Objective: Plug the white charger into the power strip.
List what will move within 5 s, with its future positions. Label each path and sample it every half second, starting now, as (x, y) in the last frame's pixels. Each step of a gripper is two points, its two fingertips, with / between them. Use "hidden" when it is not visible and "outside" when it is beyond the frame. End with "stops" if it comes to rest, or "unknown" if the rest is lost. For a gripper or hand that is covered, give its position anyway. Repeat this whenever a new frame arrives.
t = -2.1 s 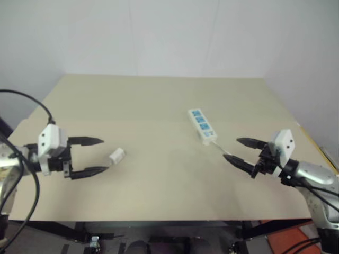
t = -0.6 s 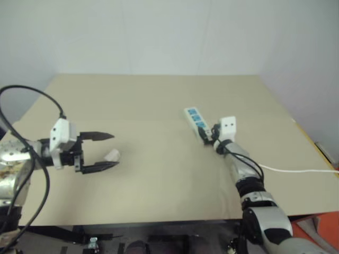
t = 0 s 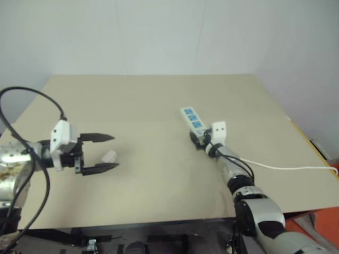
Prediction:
white power strip with blue sockets: (194, 124) (191, 124) (177, 137) (160, 162) (156, 168) (156, 168) (157, 167) (156, 168) (156, 169) (155, 171) (156, 174)
white charger: (109, 158) (106, 159) (106, 159) (108, 158) (108, 158) (107, 157) (107, 157) (117, 150) (142, 136) (163, 127) (164, 138)
left gripper: (115, 138)/(120, 164) (114, 138)/(119, 164) (112, 133)/(117, 157) (104, 127)/(115, 144) (98, 130)/(117, 140) (99, 139)/(115, 148) (100, 149)/(114, 155) (113, 145)/(123, 151) (141, 129)/(147, 136) (164, 118)/(167, 127) (166, 129)/(168, 140)
right gripper: (208, 129)/(190, 132) (203, 129)/(187, 131) (193, 138)/(180, 147) (178, 154)/(171, 174) (174, 160)/(167, 180) (175, 160)/(168, 180) (175, 160)/(168, 180) (175, 161)/(168, 180) (174, 162)/(167, 182) (174, 163)/(167, 184) (174, 164)/(170, 185)

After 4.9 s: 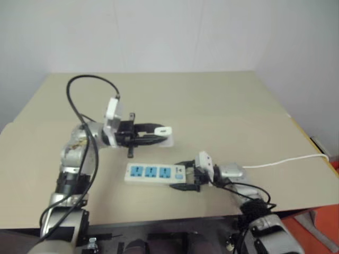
white charger: (165, 137) (163, 145) (166, 153) (169, 171) stops
left gripper: (166, 128)/(168, 138) (165, 135)/(166, 147) (168, 144)/(170, 156) (172, 163)/(173, 174) (173, 162)/(174, 172) (172, 163)/(172, 173) (171, 164)/(172, 174) (171, 164)/(172, 174) (169, 163)/(170, 178) (162, 148)/(162, 172) (150, 131)/(149, 156)
right gripper: (174, 164)/(169, 185) (175, 164)/(173, 185) (175, 164)/(173, 185) (175, 164)/(173, 185) (175, 164)/(173, 185) (175, 164)/(173, 185) (175, 164)/(172, 185) (175, 164)/(172, 185) (175, 164)/(172, 185) (175, 164)/(173, 186) (186, 163)/(184, 185)

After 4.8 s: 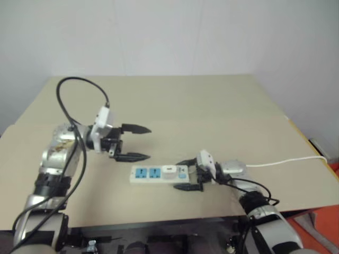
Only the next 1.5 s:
left gripper: (152, 131)/(150, 157) (147, 132)/(146, 156) (124, 139)/(124, 163) (115, 141)/(115, 165)
right gripper: (175, 164)/(173, 186) (202, 161)/(201, 183) (231, 157)/(226, 179) (242, 155)/(236, 178)

